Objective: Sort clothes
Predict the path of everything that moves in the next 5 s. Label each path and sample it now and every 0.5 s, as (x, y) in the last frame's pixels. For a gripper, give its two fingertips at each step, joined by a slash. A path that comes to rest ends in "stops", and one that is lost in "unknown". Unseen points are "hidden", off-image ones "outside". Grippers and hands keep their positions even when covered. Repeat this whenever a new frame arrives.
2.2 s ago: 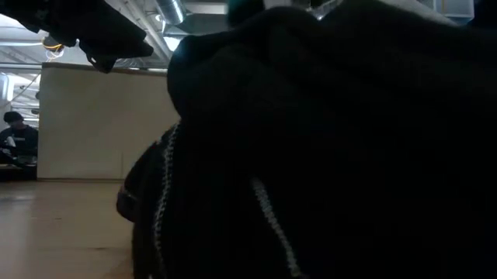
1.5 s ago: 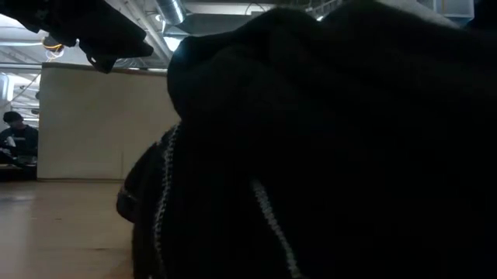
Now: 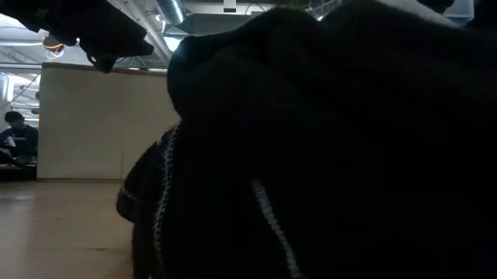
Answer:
robot's right gripper: (381, 57)/(381, 70) (417, 100)/(402, 114) (438, 148)/(421, 155) (433, 145)/(432, 146) (383, 69)/(383, 69) (365, 26)/(365, 26) (396, 34)/(396, 34) (379, 69)/(381, 68) (361, 70)/(373, 68) (314, 37)/(320, 45) (282, 44)/(281, 58)

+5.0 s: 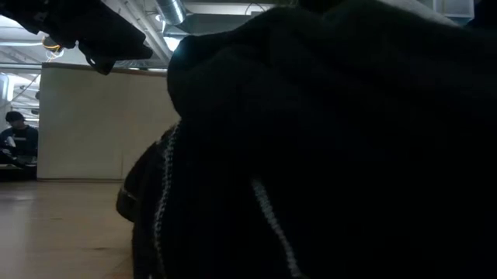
white sock: (412, 17) (412, 17) (424, 13) (347, 17) (210, 25) hidden hidden hidden hidden hidden hidden
robot's right gripper: (282, 44)/(281, 58) (344, 70)/(305, 97) (330, 135)/(305, 142) (266, 40)/(265, 41) (213, 8)/(213, 8) (204, 26)/(205, 26) (203, 55)/(207, 56) (201, 35)/(218, 38) outside outside/(265, 20) (289, 65)/(269, 85)

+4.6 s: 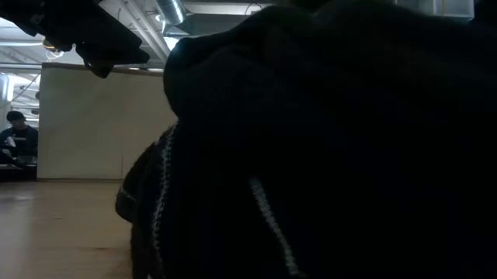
robot's left gripper: (148, 58)/(141, 46) (150, 59)/(145, 47) (157, 50)/(151, 37) (249, 45)/(247, 31) (294, 122)/(295, 119) (297, 134)/(297, 133) (242, 9)/(242, 9) (181, 5)/(181, 5) (156, 68)/(157, 68) (155, 74)/(162, 72) (199, 4)/outside
robot's right gripper: (281, 17)/(271, 36) (288, 81)/(267, 98) (350, 81)/(324, 97) (427, 100)/(399, 106) (436, 109)/(417, 123) (397, 97)/(396, 107) (395, 104)/(395, 111) stops

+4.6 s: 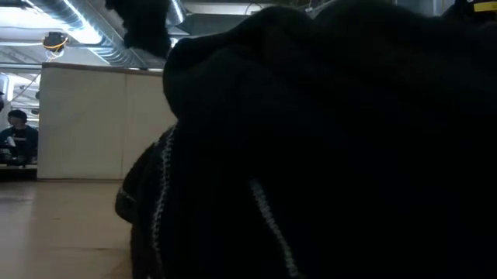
black sock with white stitching: (209, 202) (209, 202) (209, 202) (209, 202) (195, 169) (234, 40) hidden hidden hidden hidden hidden
large black garment: (335, 139) (335, 140) (335, 141) (335, 141) (331, 147) (330, 152) stops
robot's left gripper: (166, 64)/(172, 59) (198, 8)/outside (176, 101)/(154, 82) (221, 185)/(182, 186) (164, 197)/(161, 197) outside outside (164, 44)/(165, 45) (163, 46)/(172, 44) (218, 25)/(217, 5) (286, 92)/(286, 72)

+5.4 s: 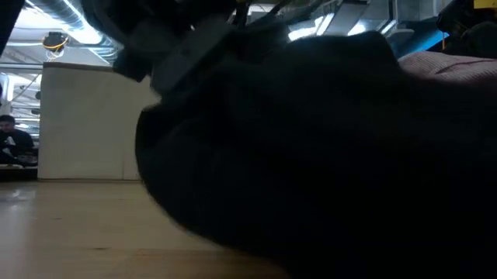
large black garment: (325, 158) (312, 164) (245, 167) (184, 128) (197, 89) (162, 87) (105, 87) (93, 110) (89, 121) stops
pink woven garment: (449, 98) (444, 102) (433, 118) (419, 147) (410, 168) stops
robot's left gripper: (305, 180)/(306, 176) (300, 207)/(299, 207) (264, 58)/(264, 57) outside outside outside outside (156, 13)/(157, 13) (149, 78)/(152, 78) (159, 43)/(167, 37) (110, 41)/(113, 28)

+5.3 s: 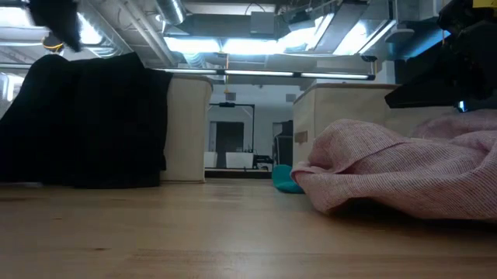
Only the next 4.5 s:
large black garment: (89, 121) (89, 121) (92, 122) (110, 120) (114, 95) (118, 71) (123, 60) (128, 76) hidden hidden
robot's left gripper: (85, 48)/(84, 37) (22, 104)/(34, 105) (42, 113)/(53, 115) (111, 108)/(118, 106) (139, 50)/(140, 50) (133, 12)/(133, 12) (105, 23)/(108, 23) (132, 42)/(138, 33) (142, 62)/(146, 54) (199, 9)/outside

